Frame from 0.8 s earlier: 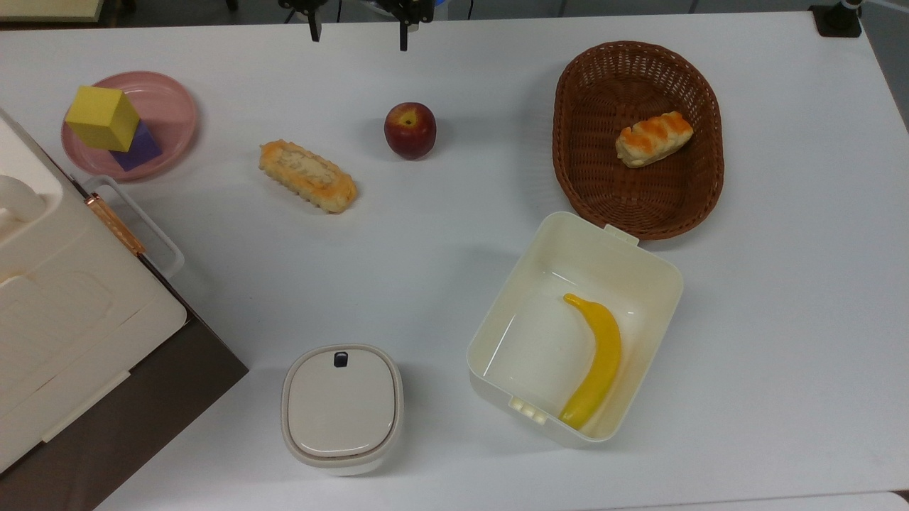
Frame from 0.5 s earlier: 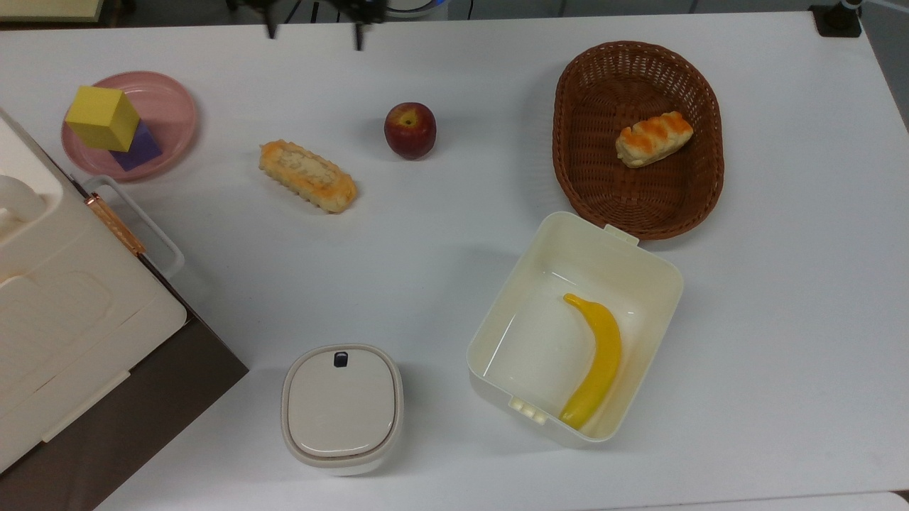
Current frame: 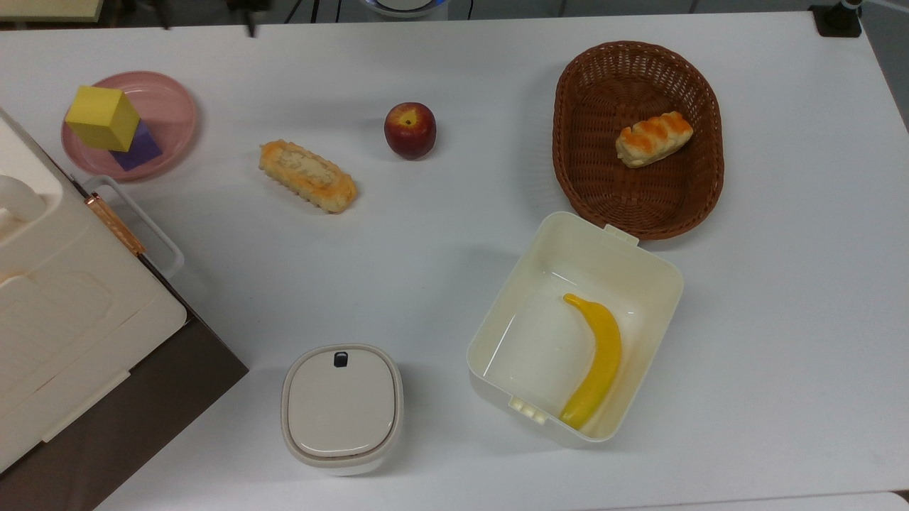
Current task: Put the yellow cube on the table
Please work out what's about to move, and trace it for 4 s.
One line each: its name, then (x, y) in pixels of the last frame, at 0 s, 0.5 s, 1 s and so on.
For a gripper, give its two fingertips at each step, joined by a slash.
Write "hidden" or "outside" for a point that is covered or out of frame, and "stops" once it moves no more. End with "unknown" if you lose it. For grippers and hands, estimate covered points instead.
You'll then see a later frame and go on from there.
yellow cube: (102, 118) (102, 118) (102, 119) (105, 122) (117, 115) (204, 145) (314, 171) (372, 198) (376, 209)
gripper: (167, 25)/(245, 32) (47, 54)/(118, 67) (58, 105)/(122, 112) (83, 112)/(133, 116) (99, 108)/(138, 109) (168, 131)/(208, 132) (310, 166)/(353, 166) (336, 169)/(402, 167) (328, 159)/(398, 158)

